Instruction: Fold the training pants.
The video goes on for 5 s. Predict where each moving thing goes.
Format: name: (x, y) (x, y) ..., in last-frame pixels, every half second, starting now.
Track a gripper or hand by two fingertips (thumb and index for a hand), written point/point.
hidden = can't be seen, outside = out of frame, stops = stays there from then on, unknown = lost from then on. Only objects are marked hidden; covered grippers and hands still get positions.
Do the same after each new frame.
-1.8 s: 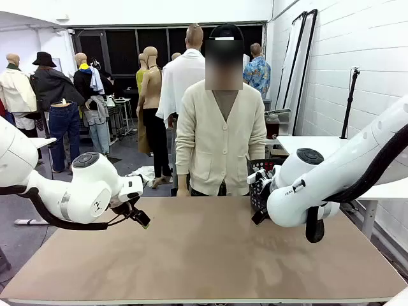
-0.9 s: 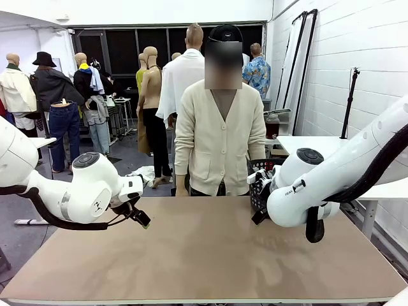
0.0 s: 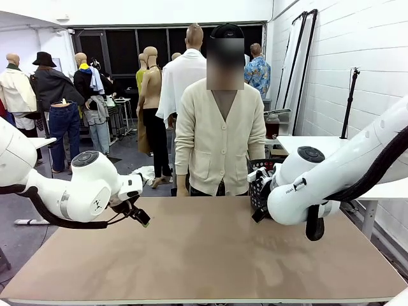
gray training pants: (273, 189) (273, 189) (273, 189) (273, 189) (273, 189) (273, 189) (273, 176) (272, 109) (257, 100) (232, 128) (207, 156)
hand on the left: (189, 200)/(184, 207) (190, 200)/(185, 207) (192, 199)/(188, 206) (206, 185)/(204, 193) (227, 178)/(225, 186) (249, 174)/(247, 181) (265, 155)/(263, 162) (254, 73)/(256, 81) (238, 55)/(241, 61) (218, 78)/(221, 83) (197, 102)/(201, 104)
robot's left gripper: (147, 225)/(130, 215) (143, 209)/(126, 200) (140, 190)/(122, 182) (136, 180)/(118, 172) (135, 178)/(116, 169) stops
robot's right gripper: (273, 211)/(256, 222) (278, 195)/(260, 205) (283, 180)/(265, 190) (287, 169)/(268, 179) (288, 164)/(269, 174) stops

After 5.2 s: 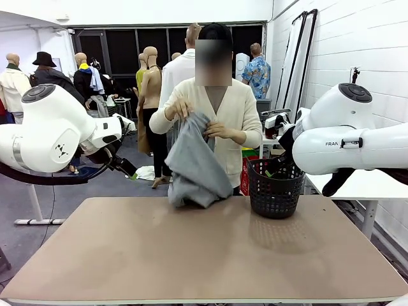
gray training pants: (197, 167) (194, 156) (193, 149) (193, 148) (193, 147) (194, 150) (202, 175) (207, 198) (200, 175) (189, 119) (183, 102)
hand on the left: (189, 111)/(193, 113) (170, 90)/(173, 91) (157, 77)/(159, 79) (156, 78)/(155, 82) (154, 78)/(151, 84) (156, 83)/(153, 90) (173, 120)/(169, 126) (182, 147)/(180, 154) (167, 115)/(166, 124) (156, 46)/(156, 54) (150, 1)/(151, 7)
hand on the right: (208, 124)/(205, 130) (216, 111)/(214, 118) (222, 101)/(222, 110) (226, 96)/(226, 104) (230, 91)/(231, 99) (232, 95)/(231, 104) (230, 127)/(230, 136) (227, 149)/(229, 158) (231, 107)/(231, 116) (240, 37)/(239, 49) (240, 3)/(238, 14)

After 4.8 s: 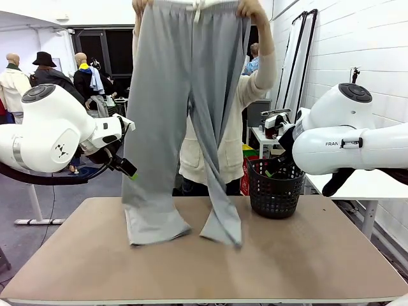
gray training pants: (181, 108) (186, 92) (198, 188) (204, 198) (198, 176) (195, 170) (198, 173) (204, 175) stops
hand on the left: (150, 1)/(151, 7) outside (174, 138)/(173, 143) (178, 129)/(177, 134) (160, 84)/(156, 92) (156, 85)/(150, 93) (181, 95)/(181, 99) (202, 100)/(204, 104) (203, 99)/(205, 104) (200, 98)/(203, 102) (197, 97)/(201, 100)
hand on the right: (240, 3)/(238, 14) outside (228, 145)/(226, 152) (236, 132)/(235, 138) (237, 83)/(240, 91) (235, 86)/(235, 97) (219, 99)/(212, 100) (213, 104)/(206, 101) (211, 102)/(205, 101) (209, 99)/(203, 100) (206, 96)/(201, 99)

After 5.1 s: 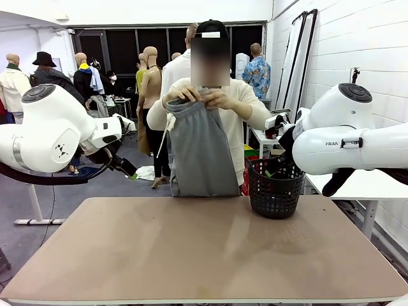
gray training pants: (202, 175) (204, 182) (206, 184) (210, 182) (204, 182) (194, 171) (190, 165) (191, 161) (190, 158) (190, 163) (192, 168)
hand on the left: (197, 96)/(201, 100) (203, 104)/(207, 107) (198, 109)/(199, 115) (189, 112)/(186, 118) (198, 106)/(200, 109) (201, 89)/(199, 96) (197, 75)/(195, 85) (188, 72)/(189, 81) (190, 66)/(191, 75) (187, 75)/(189, 84) (187, 86)/(189, 93)
hand on the right: (205, 95)/(201, 99) (211, 105)/(206, 108) (213, 104)/(209, 108) (216, 97)/(212, 101) (206, 95)/(203, 98) (212, 134)/(212, 138) (213, 143)/(211, 147) (215, 149)/(211, 154) (215, 164)/(208, 170) (212, 152)/(204, 159) (202, 128)/(196, 135)

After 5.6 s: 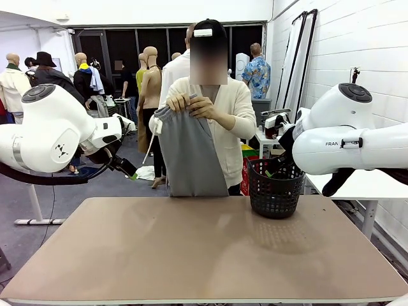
hand on the left: (186, 99)/(189, 105) (194, 113)/(196, 121) (200, 117)/(203, 126) (205, 118)/(209, 129) (210, 120)/(215, 132) (212, 123)/(216, 135) (210, 127)/(214, 139) (209, 120)/(213, 132) (210, 117)/(214, 128) (208, 115)/(212, 126) (208, 114)/(212, 125)
hand on the right: (191, 100)/(187, 107) (210, 108)/(205, 105) outside outside outside outside outside outside outside outside outside
robot's left gripper: (134, 177)/(115, 168) (134, 177)/(115, 168) (134, 177)/(115, 168) (134, 177)/(115, 168) (134, 177)/(115, 168) (134, 177)/(115, 168) (134, 177)/(115, 168) (136, 178)/(121, 166) (137, 189)/(129, 172) (135, 191)/(129, 173) (141, 190)/(140, 171)
robot's right gripper: (288, 164)/(268, 174) (288, 164)/(268, 174) (288, 164)/(268, 174) (288, 164)/(268, 174) (288, 164)/(268, 174) (288, 164)/(268, 174) (287, 164)/(268, 174) (280, 164)/(265, 177) (269, 165)/(260, 182) (267, 166)/(260, 183) (262, 166)/(256, 184)

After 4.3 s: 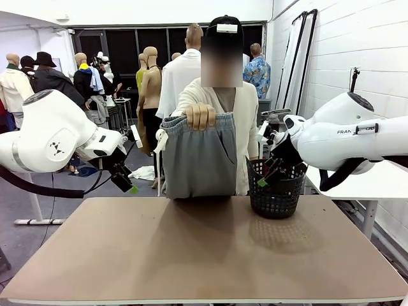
robot's left gripper: (136, 191)/(130, 174) (138, 190)/(133, 172) (142, 193)/(144, 173) (150, 189)/(152, 169) (160, 186)/(162, 165) (161, 184)/(163, 164) (162, 182)/(163, 161) (166, 176)/(166, 155) (172, 171)/(170, 150) (172, 167)/(170, 146) (168, 158)/(166, 136)
robot's right gripper: (267, 167)/(260, 183) (266, 167)/(259, 184) (255, 164)/(252, 181) (248, 160)/(245, 178) (241, 155)/(239, 172) (241, 155)/(239, 172) (240, 150)/(237, 167) (236, 148)/(234, 164) (235, 147)/(234, 163) (233, 145)/(233, 162) (233, 143)/(232, 160)

